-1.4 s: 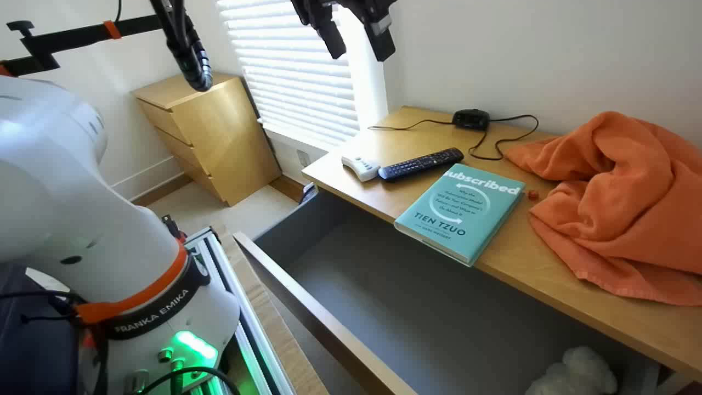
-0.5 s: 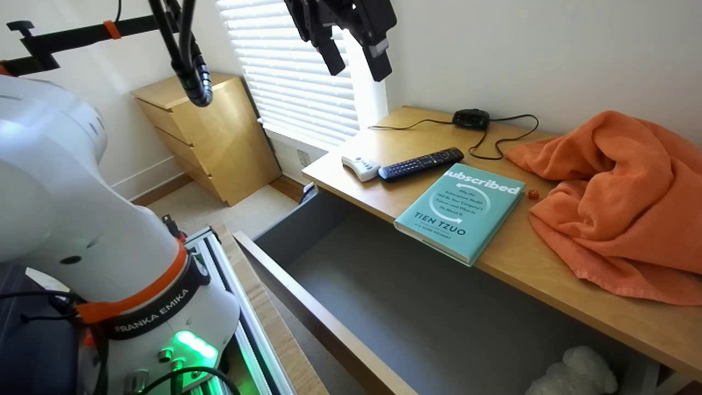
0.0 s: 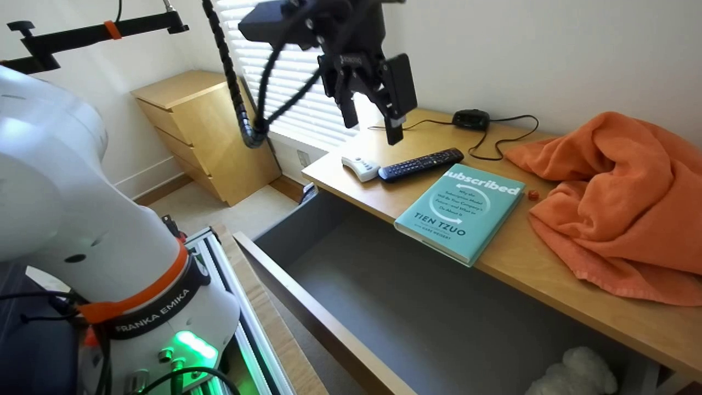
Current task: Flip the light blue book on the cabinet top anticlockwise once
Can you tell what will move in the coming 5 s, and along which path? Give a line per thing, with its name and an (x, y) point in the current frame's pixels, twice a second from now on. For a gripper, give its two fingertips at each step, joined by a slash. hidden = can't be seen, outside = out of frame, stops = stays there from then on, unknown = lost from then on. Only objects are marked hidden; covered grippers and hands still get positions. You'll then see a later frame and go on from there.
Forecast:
gripper: (395, 142)/(354, 128) (413, 196)/(368, 166) (413, 200)/(368, 169) (410, 226)/(374, 183) (429, 252)/(402, 204) (442, 277)/(418, 229) (464, 279)/(442, 232) (474, 275)/(456, 230) (470, 269)/(455, 228) (464, 264)/(457, 240) (463, 258)/(458, 241)

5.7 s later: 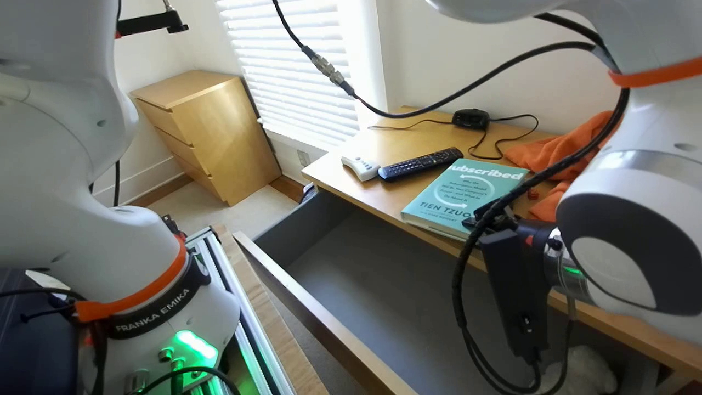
light blue book: (466, 199) (477, 182) (480, 180) (481, 178) (478, 174) (475, 170) (476, 175) (475, 184) (471, 194) (467, 204) (466, 206)
gripper: (470, 241)/(465, 223) (483, 214)/(475, 197) (482, 205)/(471, 188) (486, 198)/(471, 184) (480, 192)/(464, 181) (477, 189)/(461, 179) (474, 197)/(459, 185) (466, 231)/(453, 215) (453, 254)/(444, 240) (466, 248)/(442, 214) (473, 263)/(447, 228)

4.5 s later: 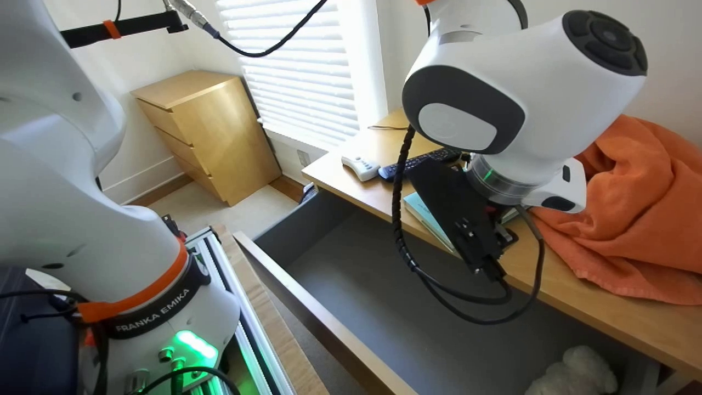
gripper: (468, 249)/(443, 213) (472, 263)/(448, 228) (469, 269)/(455, 249) (469, 281)/(449, 253) (473, 292)/(443, 248) (458, 281)/(430, 236) (452, 276)/(428, 233) (449, 268)/(432, 230) (447, 259)/(439, 235) (445, 248)/(440, 232) (451, 231)/(445, 215)

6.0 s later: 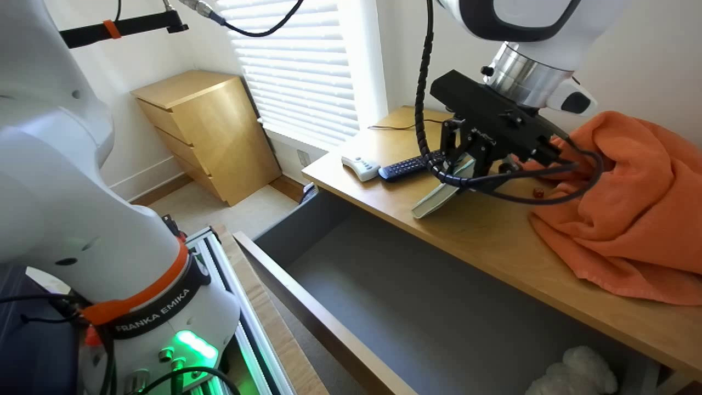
light blue book: (468, 174) (475, 179) (482, 181) (487, 180) (483, 181) (475, 180) (474, 181) (472, 188) (471, 193) stops
gripper: (458, 194)/(445, 183) (474, 188)/(457, 181) (477, 188)/(460, 184) (479, 187)/(461, 183) (475, 181)/(456, 181) (458, 196)/(441, 196) (456, 200)/(439, 199) (449, 209)/(432, 209) (450, 212)/(432, 214) (446, 221)/(429, 223) (448, 221)/(431, 223)

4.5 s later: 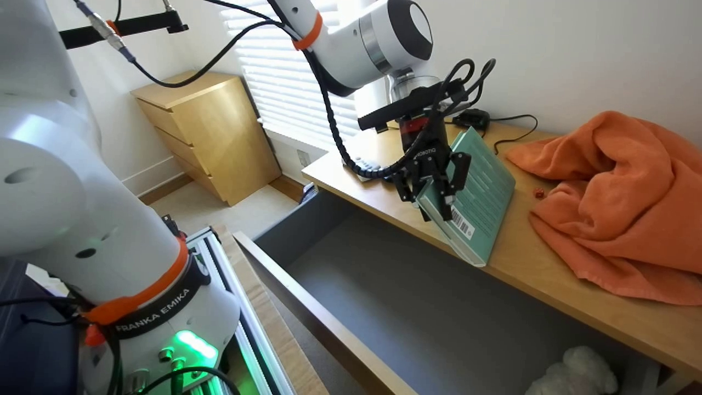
light blue book: (469, 198) (472, 198) (486, 196) (491, 193) (493, 191) (480, 196) (476, 199) (471, 205) (465, 211) stops
gripper: (446, 221)/(429, 223) (448, 221)/(431, 223) (467, 215)/(447, 217) (472, 220)/(445, 221) (469, 216)/(447, 217) (452, 219)/(429, 221) (448, 221)/(426, 222) (439, 237)/(398, 235) (437, 239)/(393, 234) (457, 198)/(411, 197) (477, 152)/(428, 155)

